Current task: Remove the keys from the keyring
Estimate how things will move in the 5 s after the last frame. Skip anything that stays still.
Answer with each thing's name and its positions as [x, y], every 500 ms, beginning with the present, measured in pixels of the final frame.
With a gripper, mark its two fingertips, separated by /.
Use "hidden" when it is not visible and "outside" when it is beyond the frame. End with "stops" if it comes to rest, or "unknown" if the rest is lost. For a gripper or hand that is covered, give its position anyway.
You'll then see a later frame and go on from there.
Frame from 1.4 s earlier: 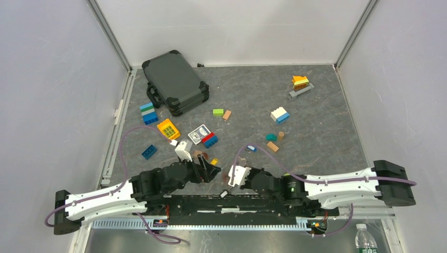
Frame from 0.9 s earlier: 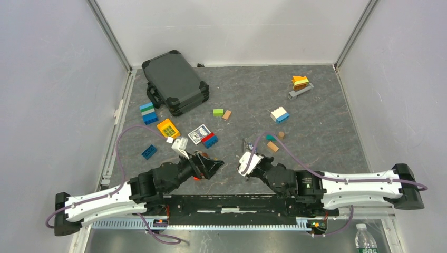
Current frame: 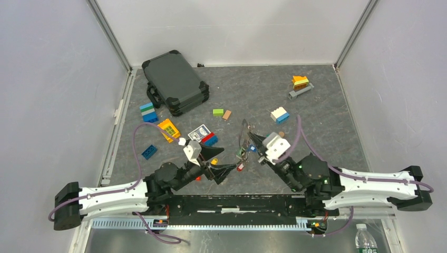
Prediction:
metal keyring plate with tagged keys: [244, 142] [242, 153] [241, 163] [233, 167] [224, 157] [212, 145] [215, 150] [216, 164] [212, 179] [207, 192] [202, 197]
robot's left gripper: [224, 148]/[235, 163] [226, 149]/[233, 170] [232, 162]/[234, 167] [235, 162]/[235, 162] [204, 156]/[204, 156] [202, 127]/[202, 127] [208, 141]/[208, 141] [218, 168]/[218, 168] [206, 187]/[206, 187] [204, 190]/[204, 190] [196, 195]/[196, 195]
robot's right gripper: [248, 131]/[248, 131] [241, 157]/[241, 157] [235, 169]/[235, 169] [250, 155]/[254, 146] [263, 145]/[271, 137] [269, 142]/[277, 134] [268, 142]/[275, 135] [252, 162]/[255, 152] [246, 174]/[248, 164] [234, 181]/[234, 174] [236, 183]/[236, 172]

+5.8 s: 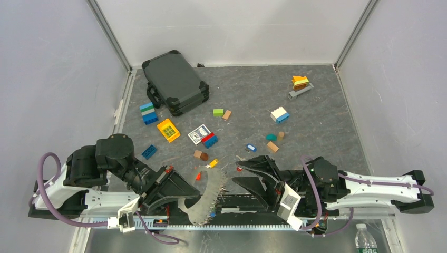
metal keyring plate with tagged keys: [203, 196] [204, 197] [205, 197] [207, 192] [211, 174] [217, 159] [220, 154] [221, 153] [223, 152] [220, 150] [217, 152]
robot's left gripper: [199, 196]/[199, 196] [199, 197]/[199, 197] [200, 198]/[200, 198] [202, 197]/[202, 197] [207, 167]/[205, 188] [217, 143]/[214, 167] [218, 145]/[215, 161] [218, 154]/[218, 156] [219, 150]/[219, 150] [214, 148]/[214, 148] [210, 151]/[210, 151]
robot's right gripper: [232, 179]/[235, 165] [223, 181]/[225, 168] [219, 181]/[222, 169] [215, 176]/[215, 176] [225, 158]/[225, 158] [236, 147]/[236, 147] [238, 147]/[238, 147] [238, 149]/[238, 149] [238, 152]/[239, 147] [250, 154]/[253, 146] [237, 173]/[239, 166]

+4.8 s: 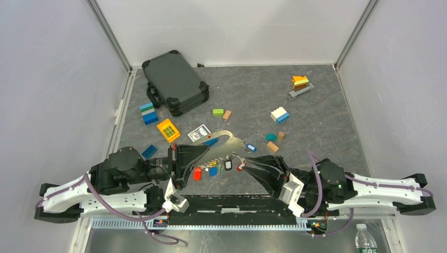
metal keyring plate with tagged keys: [219, 149] [214, 159] stops
robot's left gripper: [210, 148]/[210, 148] [206, 156]/[206, 156] [207, 159]/[207, 159] stops
robot's right gripper: [241, 168]/[243, 161] [236, 174]/[238, 166] [236, 174]/[238, 163] [232, 176]/[234, 168] [231, 177]/[233, 169] [229, 175]/[231, 167] [227, 174]/[228, 168] [228, 174]/[229, 166] [229, 174]/[230, 168] [230, 173]/[232, 166] [230, 170]/[231, 165]

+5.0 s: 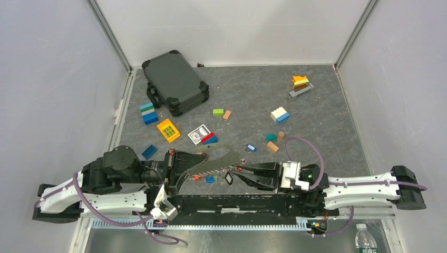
metal keyring plate with tagged keys: [214, 161] [214, 159] [218, 150] [222, 154] [226, 157] [230, 161] [235, 176] [230, 172] [231, 166] [231, 163] [231, 169]
robot's left gripper: [208, 159]/[208, 159] [208, 157]/[208, 157] [208, 153]/[208, 154] [205, 151]/[208, 175] [206, 145]/[212, 175] [227, 175]/[226, 184] [230, 170]/[229, 184] [232, 170]/[232, 178] stops
robot's right gripper: [230, 170]/[231, 165] [230, 166]/[230, 166] [233, 149]/[233, 149] [242, 135]/[242, 135] [242, 149]/[242, 149] [237, 160]/[237, 160] [235, 171]/[235, 171] [234, 173]/[234, 173] [234, 169]/[234, 169] stops

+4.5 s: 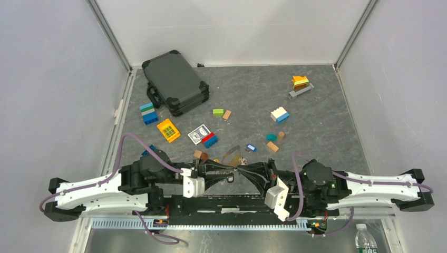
metal keyring plate with tagged keys: [231, 163] [231, 169] [230, 175] [230, 181] [228, 178] [226, 175] [224, 172] [223, 171] [223, 171] [225, 169] [226, 168]
robot's left gripper: [235, 170]/[234, 175] [235, 171]/[235, 177] [235, 174]/[234, 179] [234, 177]/[234, 177] [231, 171]/[231, 171] [228, 170]/[228, 170] [226, 168]/[226, 168] [226, 168]/[226, 168] [225, 168]/[225, 168] [226, 168]/[226, 168] [221, 161]/[221, 169]
robot's right gripper: [235, 167]/[235, 167] [236, 169]/[236, 169] [236, 177]/[236, 177] [234, 179]/[234, 179] [228, 172]/[228, 168] [228, 174]/[227, 171] [229, 173]/[228, 167] [226, 168]/[225, 165] [226, 166]/[226, 163] [226, 163]/[226, 163] [231, 163]/[231, 163]

